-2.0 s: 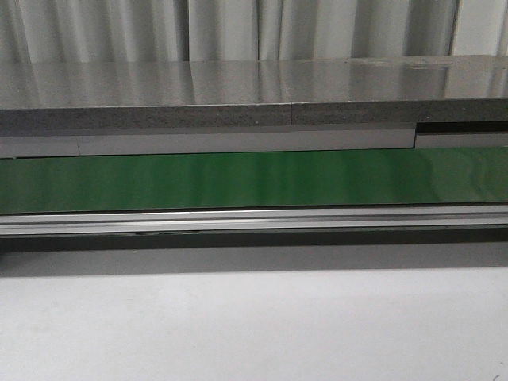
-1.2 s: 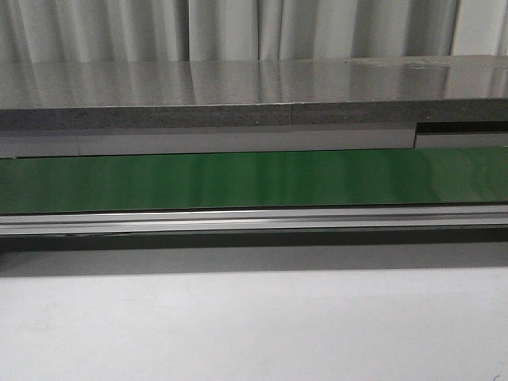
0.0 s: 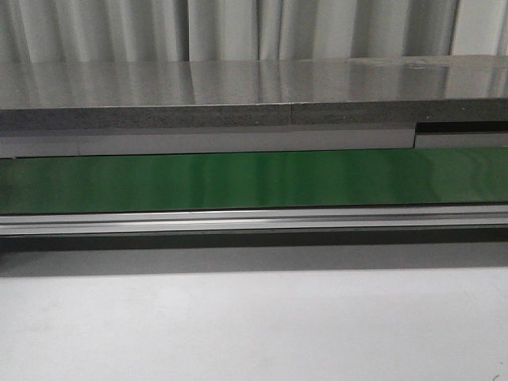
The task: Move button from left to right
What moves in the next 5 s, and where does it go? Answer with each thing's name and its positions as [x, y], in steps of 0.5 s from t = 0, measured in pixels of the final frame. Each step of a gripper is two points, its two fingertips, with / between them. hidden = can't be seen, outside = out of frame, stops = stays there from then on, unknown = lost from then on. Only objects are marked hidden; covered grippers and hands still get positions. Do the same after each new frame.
yellow and black push button: hidden [0, 169] [10, 171] [40, 172] [79, 172] [120, 171] [161, 170] [202, 169] [242, 168] [281, 167] [315, 167]

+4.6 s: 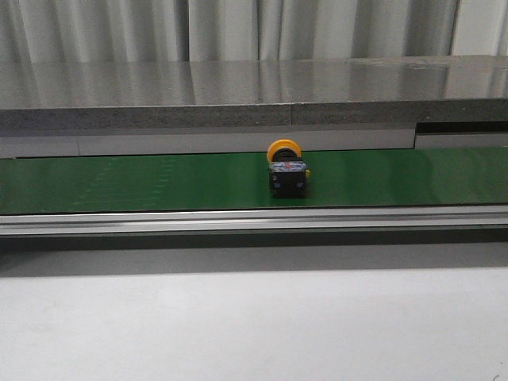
yellow and black push button: [287, 167] [321, 167] [359, 166] [388, 166] [418, 165] [436, 165] hidden hidden hidden hidden hidden
robot's right gripper: outside outside [482, 76]/outside [400, 117]/[457, 120] [401, 168]/[444, 166] [424, 142]/[449, 140] outside outside outside outside outside

